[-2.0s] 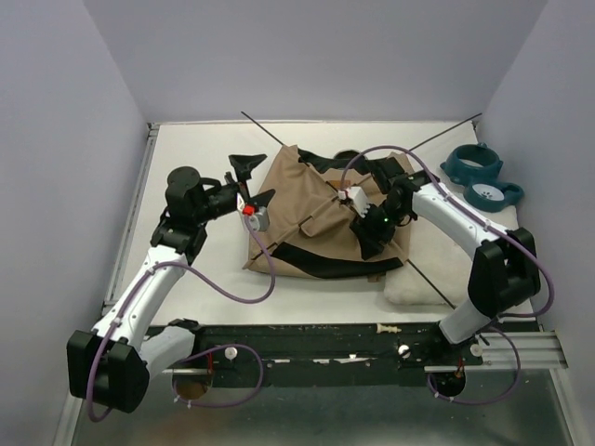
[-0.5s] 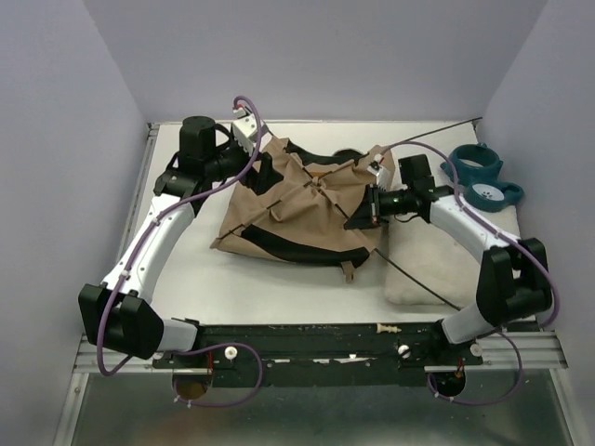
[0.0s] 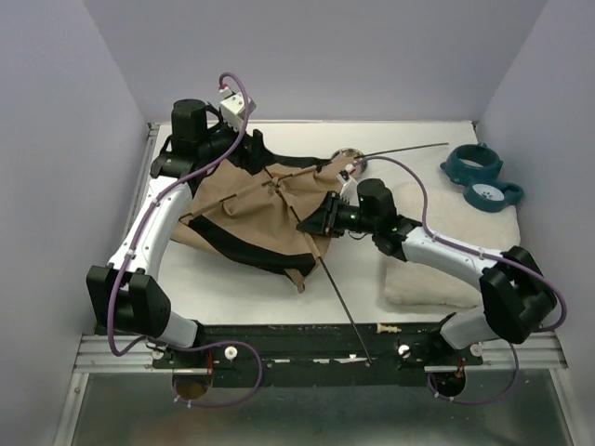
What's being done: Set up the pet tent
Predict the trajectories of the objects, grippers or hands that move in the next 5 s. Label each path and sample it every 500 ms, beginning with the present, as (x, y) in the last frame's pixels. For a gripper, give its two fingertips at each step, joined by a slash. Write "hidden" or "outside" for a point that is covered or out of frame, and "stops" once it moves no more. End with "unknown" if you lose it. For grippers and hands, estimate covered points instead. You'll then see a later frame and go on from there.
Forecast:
tan fabric pet tent with black poles: (260, 216) (264, 214) (264, 214) (265, 214) (266, 215) (265, 217) (264, 218) (263, 219) (256, 223) (245, 226) (251, 219)
robot's left gripper: (255, 139)/(275, 155) (242, 157)/(260, 173) (256, 186)/(263, 196) (271, 172)/(275, 181) (285, 181)/(289, 188) (286, 190)/(286, 192) (284, 187)/(286, 192) (281, 198)/(281, 198) (264, 211)/(264, 211) (251, 216)/(251, 216) (259, 198)/(259, 198)
robot's right gripper: (298, 225)/(302, 226) (326, 195)/(341, 183) (330, 177)/(342, 162) (332, 188)/(351, 180) (334, 183)/(355, 180) (336, 185)/(342, 186) (339, 187)/(339, 187) (346, 191)/(346, 191) (357, 208)/(359, 209) (379, 188)/(390, 172) (374, 221)/(374, 202)

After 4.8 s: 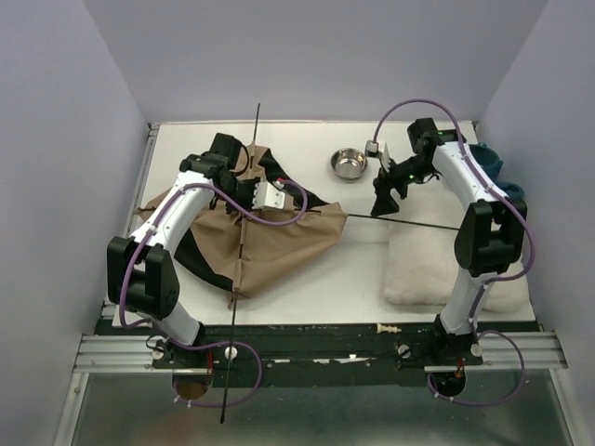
tan fabric pet tent with black poles: (243, 223) (262, 213) (284, 202) (311, 184) (317, 176) (306, 170) (280, 167) (253, 159) (234, 146) (225, 135) (228, 136)
small steel bowl: (349, 164) (349, 164) (349, 164) hidden hidden (348, 149) (332, 149) (319, 147) stops
robot's left gripper: (255, 209)/(255, 209) (269, 194)/(269, 194) (294, 187)/(294, 187) (326, 171)/(326, 171) (331, 125)/(338, 156) (254, 147)/(278, 178) (277, 230)/(290, 241) (288, 250)/(296, 254) (300, 263)/(304, 269) (293, 262)/(295, 263) (289, 265)/(289, 265)
robot's right gripper: (372, 213)/(377, 194) (383, 226)/(385, 207) (400, 249)/(400, 249) (408, 263)/(408, 263) (406, 236)/(406, 236) (385, 227)/(385, 227) (337, 236)/(337, 236) (301, 213)/(301, 213) (266, 175)/(266, 175) (246, 158)/(246, 158) (258, 156)/(270, 158)

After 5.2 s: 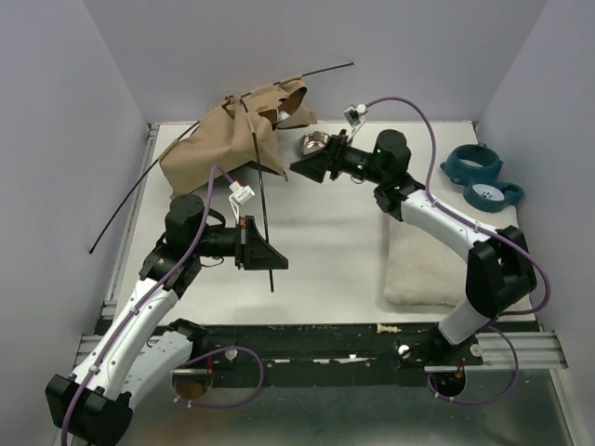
tan fabric pet tent with black poles: (232, 137) (232, 133) (232, 132) (232, 131) (233, 129) (238, 125) (262, 119) (267, 120) (266, 121) (264, 121) (260, 122)
robot's left gripper: (289, 263)/(289, 263) (292, 249)/(292, 249) (293, 245)/(293, 245) (293, 244)/(293, 244) (293, 243)/(293, 243) (295, 220)/(295, 220) (299, 201)/(299, 201) (311, 200)/(311, 200) (317, 181)/(317, 181) (330, 171)/(330, 171) (336, 162)/(336, 162)
robot's right gripper: (289, 167)/(300, 160) (303, 187)/(317, 161) (283, 182)/(293, 155) (274, 169)/(284, 146) (276, 160)/(277, 157) (282, 168)/(282, 168) (294, 181)/(294, 181) (299, 192)/(299, 192) (302, 198)/(302, 198) (303, 209)/(303, 209) (303, 214)/(303, 214)

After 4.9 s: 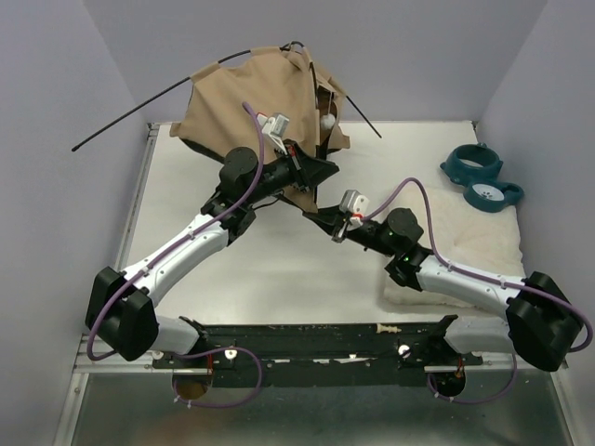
tan fabric pet tent with black poles: (262, 121) (254, 124) (248, 129) (240, 135) (237, 138) stops
robot's left gripper: (336, 163)/(336, 163) (336, 162)/(336, 162) (335, 169)/(335, 169) (332, 171)/(332, 171) (330, 175)/(330, 175) (330, 179)/(330, 179) (329, 183)/(329, 183) stops
robot's right gripper: (303, 213)/(303, 213) (304, 216)/(304, 216) (302, 222)/(302, 222) (301, 224)/(301, 224) stops

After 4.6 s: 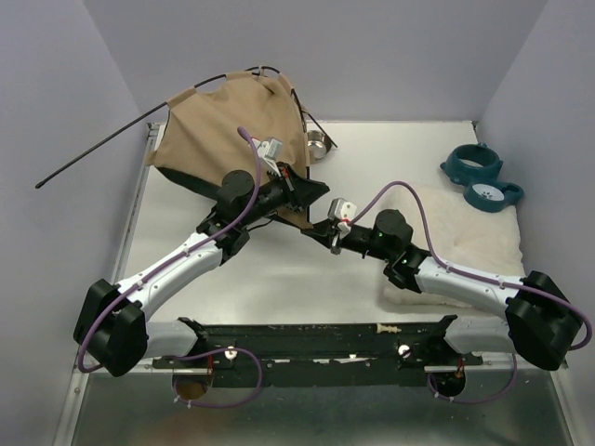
robot's left gripper: (327, 185)/(327, 185) (326, 185)/(326, 185) (325, 184)/(325, 184) (324, 183)/(324, 183) (324, 183)/(324, 183) (324, 184)/(324, 184) (324, 184)/(324, 184) (324, 184)/(324, 184) (323, 186)/(323, 186) (322, 189)/(322, 189) (317, 194)/(317, 194)

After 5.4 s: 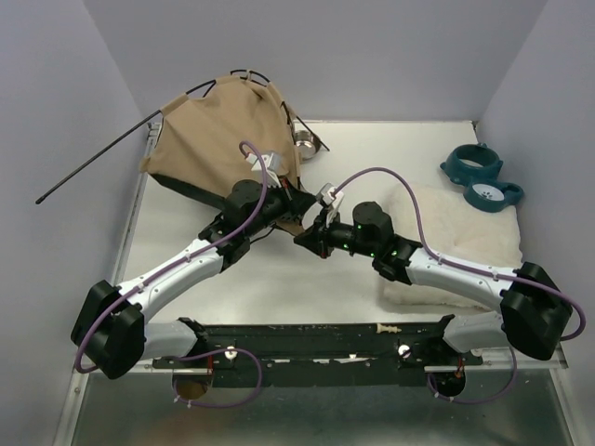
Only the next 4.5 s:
tan fabric pet tent with black poles: (225, 146) (220, 144) (218, 144) (231, 147) (273, 152) (306, 154) (303, 162) stops
robot's left gripper: (315, 196)/(315, 196) (313, 193)/(313, 193) (312, 194)/(312, 194) (305, 183)/(327, 190) (266, 179)/(284, 203) (258, 211)/(277, 220) (265, 244)/(274, 248) (255, 270)/(257, 273) (262, 260)/(262, 260) (282, 283)/(277, 288)
robot's right gripper: (295, 237)/(296, 237) (295, 232)/(297, 230) (290, 221)/(294, 216) (309, 208)/(309, 208) (376, 193)/(376, 193) (399, 186)/(422, 173) (384, 193)/(407, 174) (358, 226)/(373, 202) (350, 231)/(365, 206) (347, 231)/(363, 205)

